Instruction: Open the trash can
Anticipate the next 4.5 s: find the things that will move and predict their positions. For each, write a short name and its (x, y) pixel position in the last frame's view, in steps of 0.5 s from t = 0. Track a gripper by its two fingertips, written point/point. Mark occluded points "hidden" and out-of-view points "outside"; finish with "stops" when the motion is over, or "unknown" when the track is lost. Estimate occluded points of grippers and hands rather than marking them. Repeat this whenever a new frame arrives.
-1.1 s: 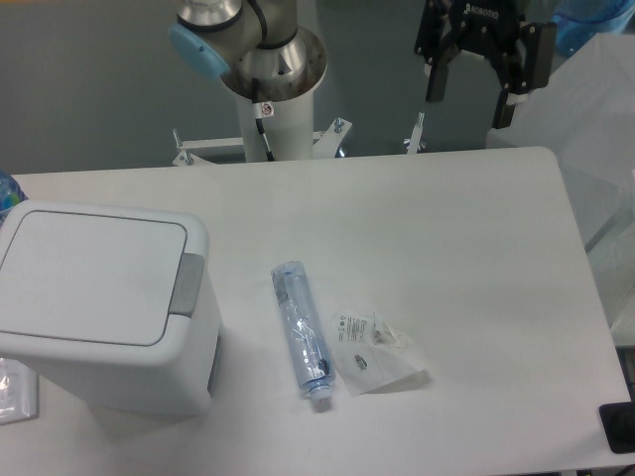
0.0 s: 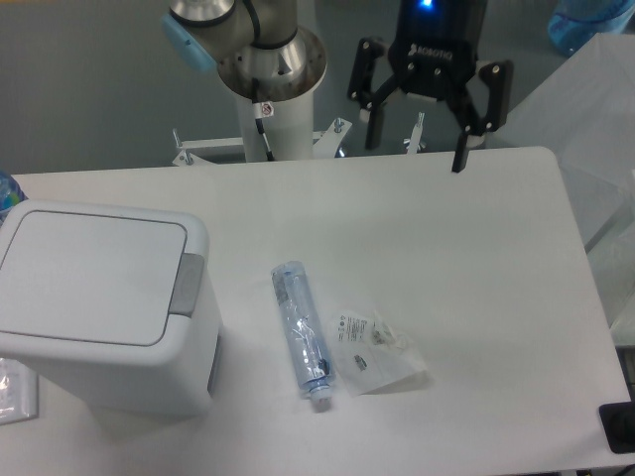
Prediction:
white trash can lid: (91, 277) (91, 277) (91, 277) (91, 277) (91, 277) (91, 277) (91, 277) (91, 277) (45, 257) (10, 243)
gripper: (453, 166)/(373, 146) (401, 204)/(317, 185) (339, 221)/(257, 207) (291, 267)/(211, 251) (279, 286)/(202, 269) (278, 307)/(203, 290) stops

